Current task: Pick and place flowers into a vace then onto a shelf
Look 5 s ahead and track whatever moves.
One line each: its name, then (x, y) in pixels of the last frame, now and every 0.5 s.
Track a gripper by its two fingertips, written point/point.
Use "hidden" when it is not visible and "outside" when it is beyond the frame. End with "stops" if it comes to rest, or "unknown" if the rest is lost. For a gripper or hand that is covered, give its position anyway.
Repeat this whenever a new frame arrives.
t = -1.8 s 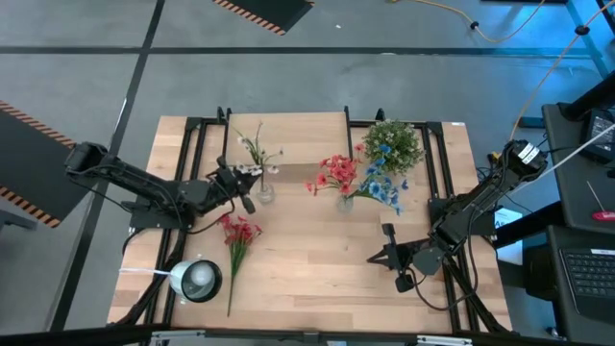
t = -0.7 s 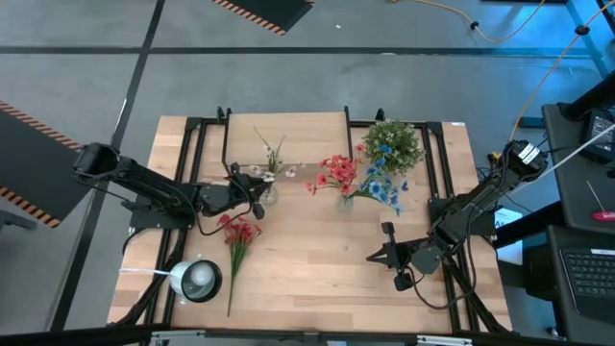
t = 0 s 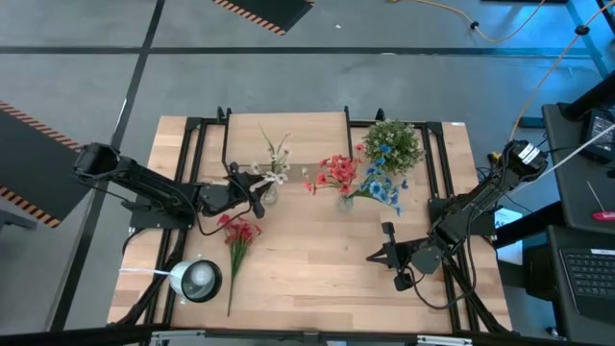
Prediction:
robot's left gripper: (271, 176)/(274, 181) (265, 172)/(270, 180) (256, 176)/(261, 185) (256, 176)/(260, 185) (260, 173)/(265, 183) (253, 204)/(258, 213) (253, 245)/(259, 251) (247, 255)/(254, 260) (243, 263)/(253, 271) (239, 270)/(251, 277) (235, 271)/(246, 278)
robot's right gripper: (367, 260)/(367, 260) (367, 260)/(367, 260) (367, 260)/(367, 260) (362, 251)/(362, 251) (356, 241)/(356, 241) (356, 241)/(356, 241) (359, 251)/(359, 251) (361, 254)/(361, 254) (361, 255)/(361, 255) (363, 259)/(363, 259) (364, 261)/(364, 261)

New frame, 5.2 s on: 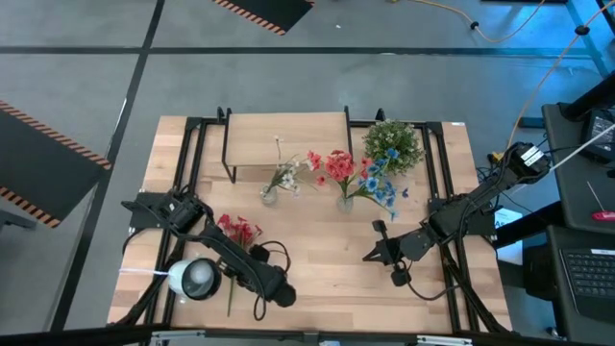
crimson flower bunch: (238, 250) (238, 250) (239, 250) (241, 248) (243, 246) (243, 246) (248, 247) (278, 249) (295, 233) (265, 218) (258, 199)
robot's left gripper: (229, 270)/(239, 276) (231, 266)/(241, 272) (231, 265)/(241, 271) (235, 261)/(243, 266) (236, 261)/(243, 266) (238, 262)/(241, 264) (240, 264)/(240, 264) (266, 265)/(266, 265) (288, 249)/(288, 249) (268, 227)/(268, 228) (264, 211)/(264, 212)

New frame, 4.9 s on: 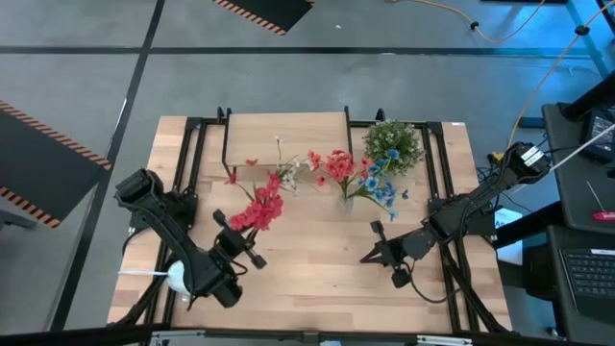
crimson flower bunch: (258, 204) (260, 181) (262, 169) (257, 179) (250, 187) (245, 180) (245, 169) (249, 166) (259, 163) (265, 164) (267, 162)
robot's left gripper: (264, 217)/(264, 217) (259, 193)/(259, 193) (248, 180)/(248, 180) (243, 195)/(244, 195) (245, 203)/(245, 203) (252, 195)/(252, 195) (256, 182)/(256, 182) (259, 180)/(259, 180) (264, 177)/(264, 177) (267, 178)/(267, 178) (270, 178)/(270, 178)
robot's right gripper: (361, 263)/(361, 263) (356, 256)/(356, 256) (352, 250)/(352, 250) (347, 241)/(347, 241) stops

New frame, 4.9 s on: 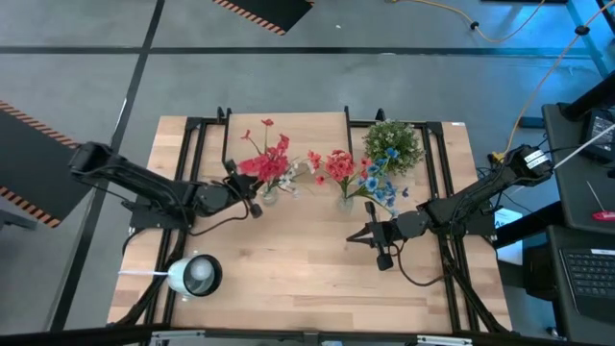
robot's left gripper: (269, 177)/(269, 177) (272, 182)/(272, 182) (267, 177)/(271, 182) (259, 177)/(265, 185) (255, 196)/(257, 205) (250, 218)/(250, 221) (250, 224)/(250, 227) stops
robot's right gripper: (347, 241)/(347, 241) (347, 241)/(347, 241) (347, 241)/(347, 241) (347, 241)/(347, 241) (346, 240)/(346, 240) (340, 236)/(340, 236) (341, 234)/(341, 234) (348, 236)/(348, 236) (346, 258)/(346, 258) (354, 252)/(354, 252) (354, 231)/(359, 226)

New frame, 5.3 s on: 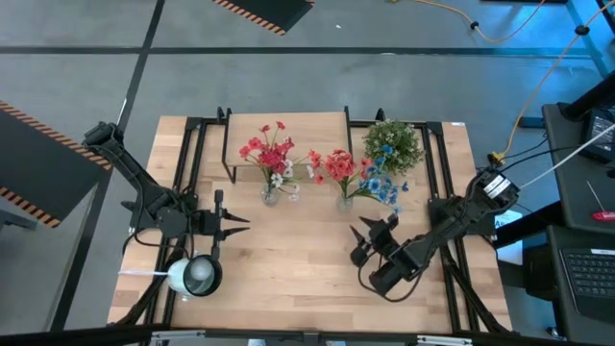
coral pink flower bunch: (339, 171) (339, 171) (339, 171) (339, 171) (340, 170) (341, 168) (338, 167) (338, 166) (343, 158) (334, 140) (325, 121)
blue flower bunch: (377, 185) (377, 185) (376, 185) (375, 185) (375, 185) (372, 186) (368, 187) (369, 187) (375, 181) (374, 162) (367, 137)
small clear glass vase: (345, 204) (345, 204) (345, 204) (345, 204) (345, 203) (346, 202) (346, 202) (347, 201) (352, 192) (351, 174) (339, 150)
robot's right gripper: (351, 226)/(359, 218) (342, 219)/(355, 208) (343, 213)/(355, 203) (341, 205)/(355, 197) (343, 200)/(354, 194) (343, 197)/(352, 192) (345, 196)/(349, 194) (345, 196)/(349, 193) (350, 187)/(355, 184) (350, 173)/(354, 169) (336, 146)/(339, 141)

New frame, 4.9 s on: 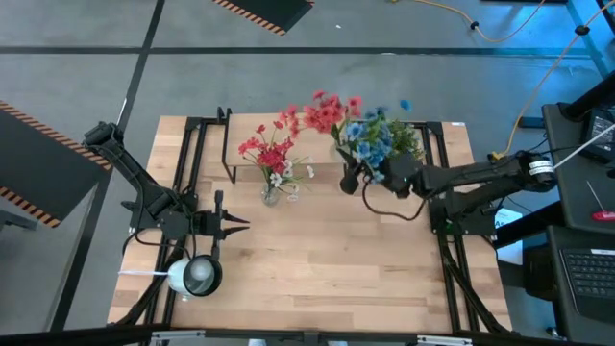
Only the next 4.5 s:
coral pink flower bunch: (325, 121) (325, 119) (319, 117) (325, 119) (332, 120) (336, 120) stops
blue flower bunch: (367, 139) (366, 128) (357, 119) (355, 116) (353, 112) (357, 111) (361, 110) (361, 108) (360, 104) (357, 100)
small clear glass vase: (340, 152) (333, 140) (329, 136) stops
robot's right gripper: (338, 148)/(342, 143) (332, 136)/(335, 131) (326, 132)/(329, 127) (325, 128)/(328, 124) (325, 128)/(328, 124) (324, 131)/(330, 124) (324, 133)/(330, 124) (323, 133)/(331, 122) (325, 129)/(329, 124) (320, 126)/(324, 120)

